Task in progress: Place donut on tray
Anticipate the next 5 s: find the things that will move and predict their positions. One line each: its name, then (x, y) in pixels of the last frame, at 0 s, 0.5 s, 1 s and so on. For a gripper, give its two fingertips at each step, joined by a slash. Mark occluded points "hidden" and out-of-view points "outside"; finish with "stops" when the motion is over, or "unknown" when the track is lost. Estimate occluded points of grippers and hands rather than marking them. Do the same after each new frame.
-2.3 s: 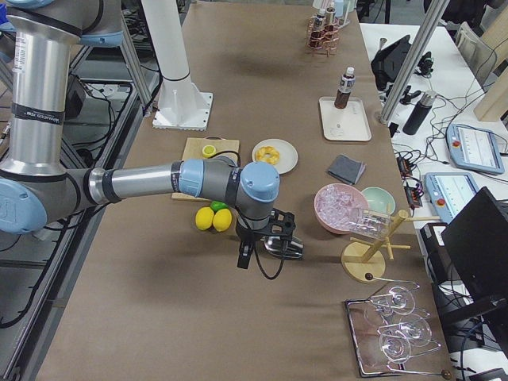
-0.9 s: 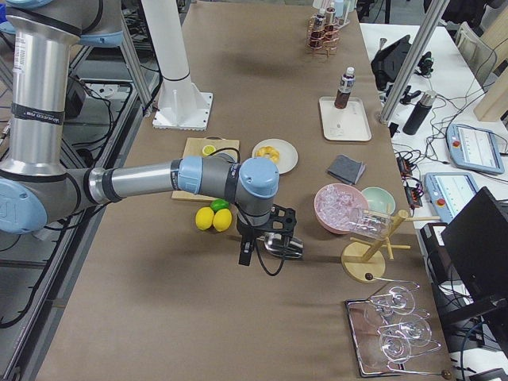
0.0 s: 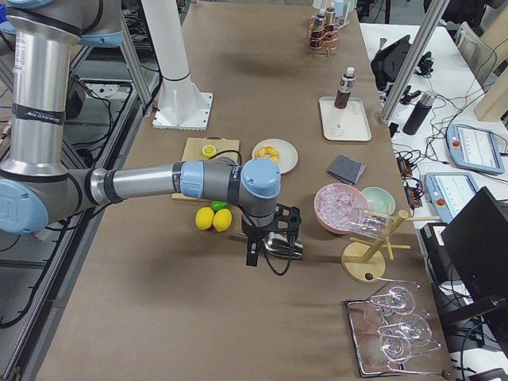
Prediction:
robot gripper: (248, 265)/(256, 266) (248, 262)/(256, 262) (249, 259)/(257, 260) (252, 258)/(260, 259) (255, 257)/(263, 258) (263, 236)/(270, 236) (273, 208)/(280, 209) (281, 182)/(287, 183) (273, 180)/(278, 181) (269, 179)/(275, 180) (267, 179)/(272, 179)

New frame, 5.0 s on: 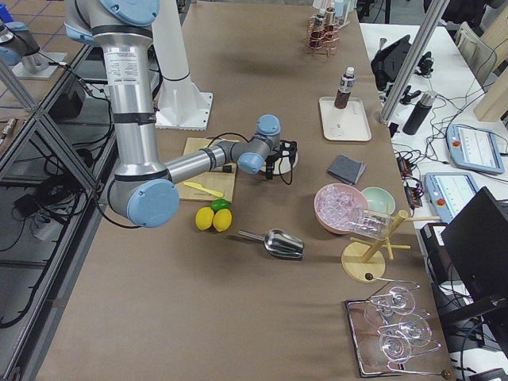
white round plate: (275, 156) (275, 154) (275, 151) (275, 148) (281, 139) (296, 130) (323, 121) (337, 119) (345, 120) (349, 122) (348, 123)
robot gripper: (267, 179)/(272, 179) (266, 176)/(272, 177) (266, 174)/(272, 175) (266, 172)/(272, 172) (271, 163)/(276, 164) (287, 154)/(292, 155) (314, 144)/(319, 145) (330, 138)/(334, 139) (337, 135)/(342, 136) (341, 132)/(346, 133) (340, 132)/(345, 132)

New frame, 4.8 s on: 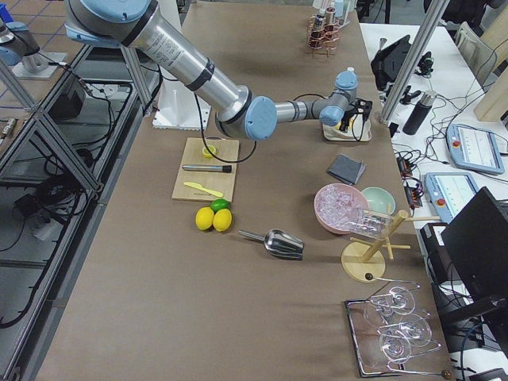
robot gripper: (341, 131)/(345, 132) (340, 132)/(345, 133) (335, 131)/(340, 132) (328, 131)/(333, 132) (325, 150)/(331, 151) (313, 181)/(320, 182) (292, 226)/(299, 227) (273, 267)/(281, 268) (271, 271)/(279, 271) stops

